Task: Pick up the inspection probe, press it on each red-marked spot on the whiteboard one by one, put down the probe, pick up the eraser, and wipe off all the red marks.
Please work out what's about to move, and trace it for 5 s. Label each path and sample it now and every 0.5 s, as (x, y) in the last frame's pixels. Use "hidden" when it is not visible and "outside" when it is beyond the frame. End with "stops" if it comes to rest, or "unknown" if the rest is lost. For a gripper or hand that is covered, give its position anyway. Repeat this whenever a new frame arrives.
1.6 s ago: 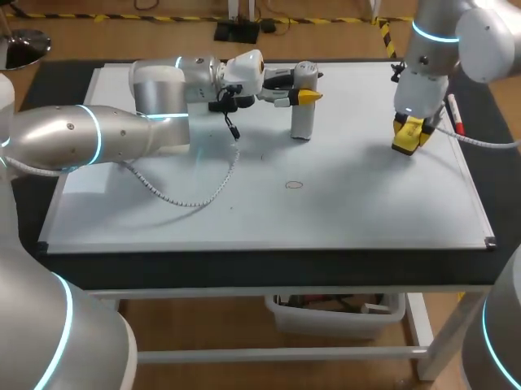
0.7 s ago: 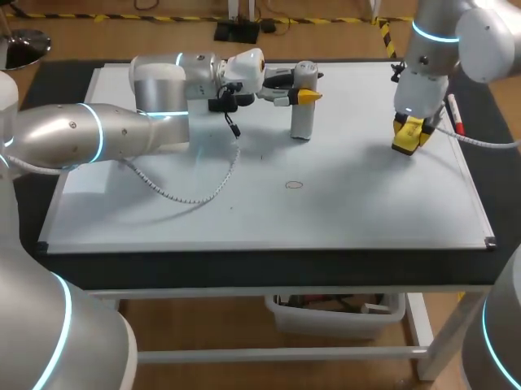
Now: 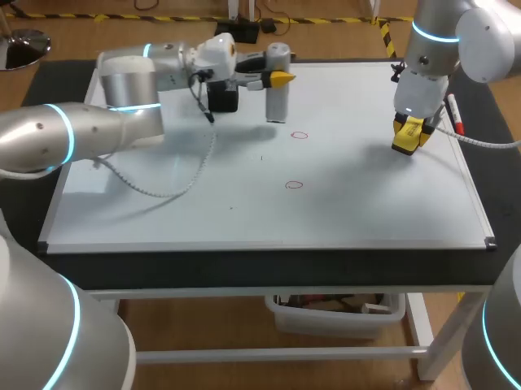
grey cylindrical inspection probe: (278, 83) (233, 89) (187, 94) (152, 99) stops
yellow whiteboard eraser: (409, 133) (409, 133) (409, 133) (401, 131) (359, 119) (316, 117) (291, 125) (289, 132) (298, 133) (312, 132) (314, 121)
robot's left gripper: (288, 64) (231, 63) (175, 72) (158, 77) stops
robot's right gripper: (411, 137) (411, 137) (411, 137) (409, 133) (367, 117) (316, 118) (293, 127) (291, 134) (300, 136) (318, 135) (315, 123)

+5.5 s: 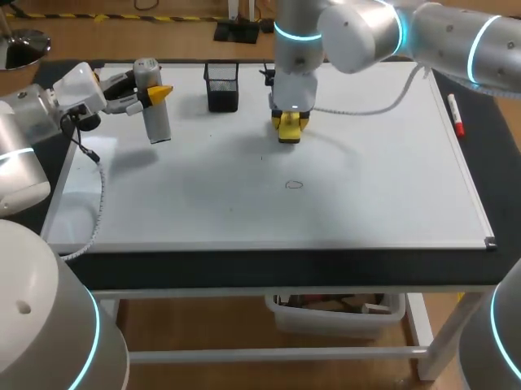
grey cylindrical inspection probe: (153, 101) (153, 101) (153, 101) (153, 101) (153, 101) (153, 101) (153, 101) (162, 105) (204, 124) (250, 142) (279, 146)
yellow whiteboard eraser: (290, 124) (289, 130) (303, 128) (317, 127) (349, 118) (389, 113) (415, 115) (421, 117) stops
robot's left gripper: (159, 78) (159, 78) (159, 78) (159, 78) (159, 78) (159, 78) (159, 78) (160, 77) (208, 100) (262, 123) (293, 129)
robot's right gripper: (290, 126) (290, 132) (305, 132) (317, 131) (348, 117) (395, 114) (421, 119) stops

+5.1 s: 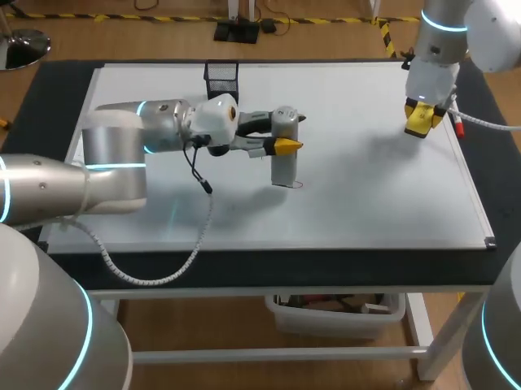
grey cylindrical inspection probe: (284, 146) (288, 148) (293, 149) (297, 150) (296, 150) (296, 149) (276, 130) (228, 115) (185, 107) (160, 109) (155, 110)
yellow whiteboard eraser: (421, 117) (421, 117) (421, 117) (421, 117) (421, 117) (421, 117) (421, 117) (421, 117) (421, 117) (421, 117) (385, 128)
robot's left gripper: (297, 129) (309, 133) (311, 135) (310, 136) (308, 136) (309, 134) (294, 115) (237, 96) (189, 86) (164, 87) (160, 89)
robot's right gripper: (423, 119) (423, 119) (423, 119) (423, 119) (423, 119) (423, 119) (423, 119) (423, 119) (423, 119) (423, 119) (388, 128)

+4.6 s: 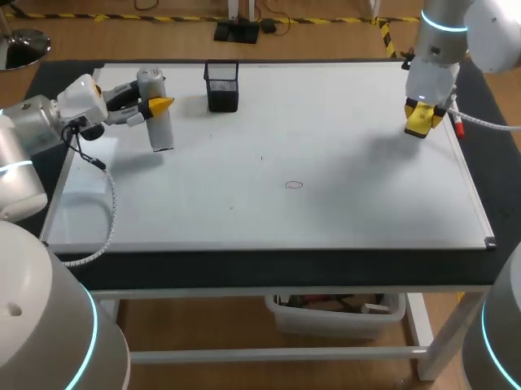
yellow whiteboard eraser: (421, 117) (376, 131) (331, 153) (305, 168) (290, 179) (293, 183) (305, 182) (319, 179) (326, 170) (332, 160) (336, 146)
robot's right gripper: (423, 119) (377, 133) (331, 156) (297, 172) (287, 183) (293, 186) (304, 185) (321, 181) (324, 172) (339, 152) (336, 149)

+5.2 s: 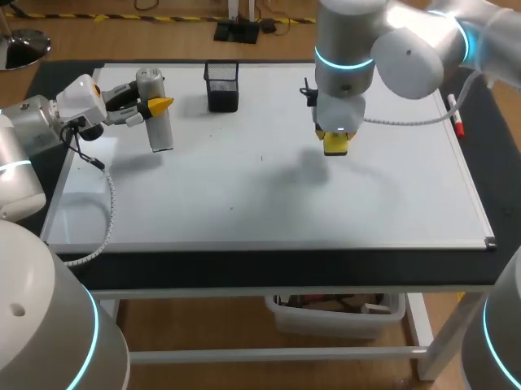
yellow whiteboard eraser: (335, 135) (334, 107) (329, 91) (324, 91) (322, 95) (320, 98) stops
robot's right gripper: (336, 136) (339, 108) (328, 89) (323, 92) (322, 97) (321, 101) (323, 100) (344, 81) (368, 62) (393, 35) (399, 32)

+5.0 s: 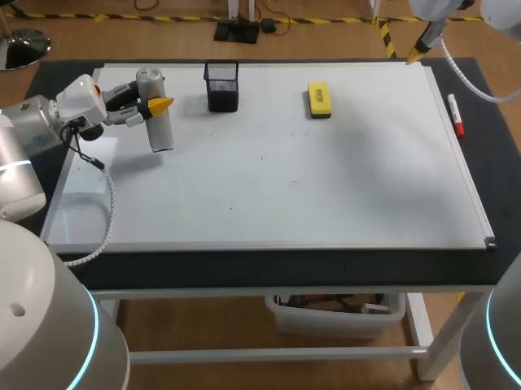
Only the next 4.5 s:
grey cylindrical inspection probe: (155, 110) (173, 76) (191, 44) (210, 26) (222, 36) (223, 43) (224, 54) (224, 63) (224, 68) (221, 70)
robot's left gripper: (160, 89) (168, 67) (198, 21) (216, 3) (229, 12) (231, 20) (231, 32) (231, 43) (231, 47) (231, 49)

